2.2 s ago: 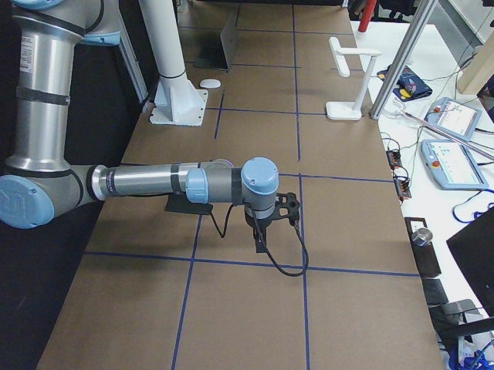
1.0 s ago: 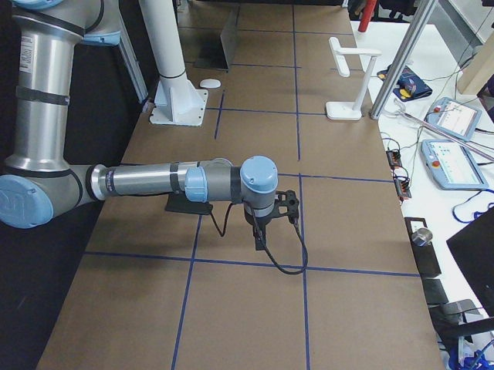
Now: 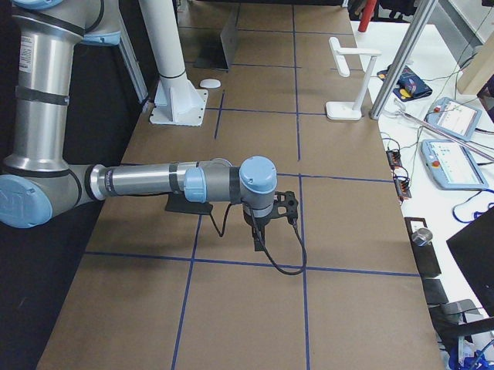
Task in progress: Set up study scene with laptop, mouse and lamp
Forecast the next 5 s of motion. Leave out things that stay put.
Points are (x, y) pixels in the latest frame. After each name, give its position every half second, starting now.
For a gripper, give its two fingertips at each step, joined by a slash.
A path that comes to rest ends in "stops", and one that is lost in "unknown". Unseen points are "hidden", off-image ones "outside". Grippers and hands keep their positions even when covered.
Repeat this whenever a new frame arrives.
robot's left gripper: outside outside (248, 0)/(253, 4) (234, 8)/(240, 13) (228, 12)/(238, 17) (223, 16)/(234, 21) (221, 16)/(233, 22) (219, 16)/(233, 22) (220, 18)/(233, 23) (217, 23)/(229, 28) (225, 29)/(227, 30)
robot's right gripper: (257, 219)/(259, 246) (256, 221)/(259, 248) (257, 220)/(259, 247) (257, 218)/(260, 245) (257, 215)/(260, 241) (256, 210)/(260, 236) stops

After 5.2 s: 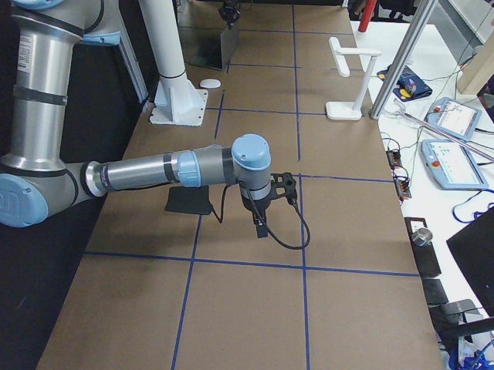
grey laptop: (216, 48) (236, 54) (255, 59) (269, 68) (272, 83) (274, 93) (276, 98) (278, 100) stops
robot's left gripper: (228, 28)/(230, 28) (245, 21)/(246, 21) (268, 29)/(269, 29) (283, 40)/(284, 39) (286, 54)/(287, 54) (288, 67)/(289, 67) (292, 73)/(293, 73) (293, 74)/(294, 73) (293, 74)/(295, 74) (296, 73)/(302, 71) (298, 67)/(313, 61)
robot's right gripper: (257, 209)/(262, 234) (256, 209)/(261, 235) (256, 211)/(260, 236) (256, 214)/(260, 240) (255, 217)/(258, 243) stops

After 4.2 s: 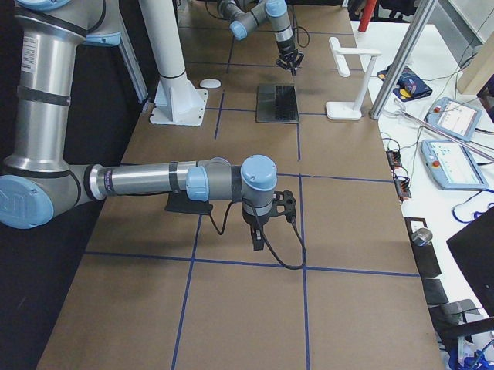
black mouse pad: (189, 200) (189, 200) (189, 200) (189, 200) (189, 200) (189, 200) (189, 200) (189, 200) (194, 191) (204, 176) (225, 162)
robot's left gripper: (294, 74)/(296, 74) (299, 71)/(306, 68) (296, 65)/(314, 59) (286, 56)/(305, 52) (277, 49)/(295, 46) (269, 43)/(285, 43) (264, 43)/(279, 44) (262, 44)/(276, 45) (262, 44)/(276, 45) (258, 43)/(272, 44) (243, 42)/(253, 46)
robot's right gripper: (254, 220)/(257, 245) (254, 219)/(257, 244) (253, 213)/(256, 239) (254, 197)/(255, 223) (245, 186)/(239, 207) (230, 189)/(221, 207) (212, 201)/(204, 218) (205, 206)/(200, 216) (204, 205)/(204, 205) (223, 178)/(223, 178) (249, 160)/(248, 161)

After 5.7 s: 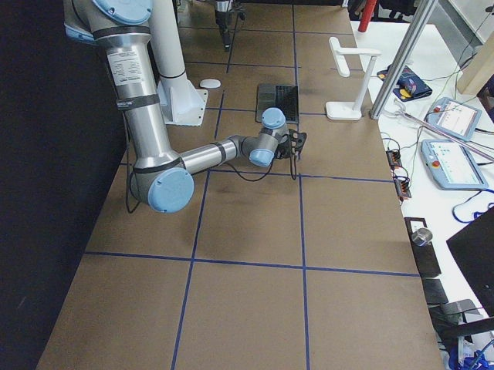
black mouse pad: (273, 147) (279, 146) (283, 145) stops
robot's left gripper: (224, 43)/(228, 51) (217, 47)/(218, 56) (214, 53)/(212, 63) (217, 62)/(211, 73) (215, 73)/(212, 83) (213, 76)/(211, 85) (212, 78)/(211, 87) stops
robot's right gripper: (286, 153)/(285, 153) (294, 148)/(294, 149) (296, 141)/(292, 151) (295, 136)/(288, 154) (290, 138)/(284, 156) (290, 136)/(283, 154) stops

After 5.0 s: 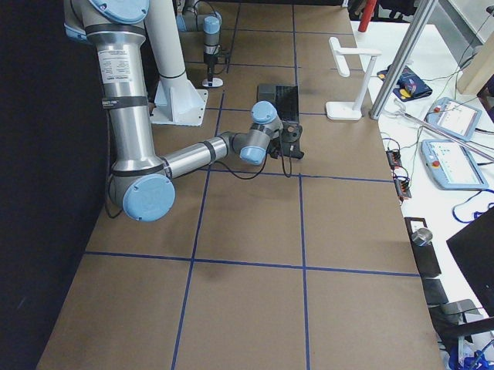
white computer mouse: (212, 82) (220, 83) (230, 87) (244, 98) (252, 110) (261, 121) (271, 131) (279, 138) (282, 141) (285, 143) (286, 143)
robot's left gripper: (211, 80)/(210, 86) (221, 81)/(220, 87) (231, 85)/(228, 91) (243, 96)/(240, 102) (255, 113)/(253, 119) (269, 127)/(268, 133) (275, 133)/(274, 140) (281, 136)/(280, 142) (283, 136)/(283, 143) stops
robot's right gripper: (287, 136)/(280, 155) (288, 138)/(281, 157) (290, 144)/(283, 163) (290, 157)/(283, 177) (287, 173)/(282, 194) (287, 181)/(281, 201) (287, 184)/(281, 205) stops

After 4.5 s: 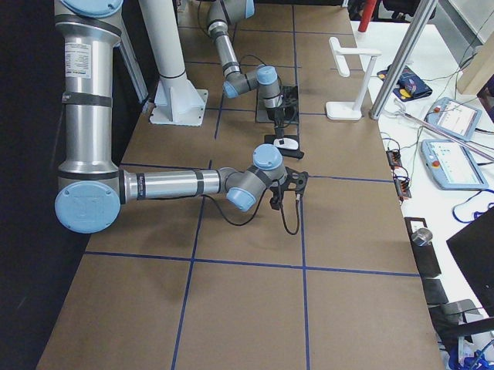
robot's left gripper: (283, 135)/(283, 144) (285, 133)/(285, 142) (286, 126)/(286, 135) (282, 105)/(280, 114) (279, 78)/(275, 86) (283, 52)/(278, 58) (292, 26)/(285, 33) (296, 2)/(290, 10) outside outside outside
robot's right gripper: (288, 185)/(281, 205) (288, 185)/(282, 206) (289, 186)/(282, 207) (291, 190)/(284, 212) (291, 191)/(284, 214) (281, 199)/(275, 223) (272, 217)/(272, 243) (274, 219)/(278, 244) (276, 212)/(280, 238) (274, 216)/(277, 242) (272, 219)/(274, 245)

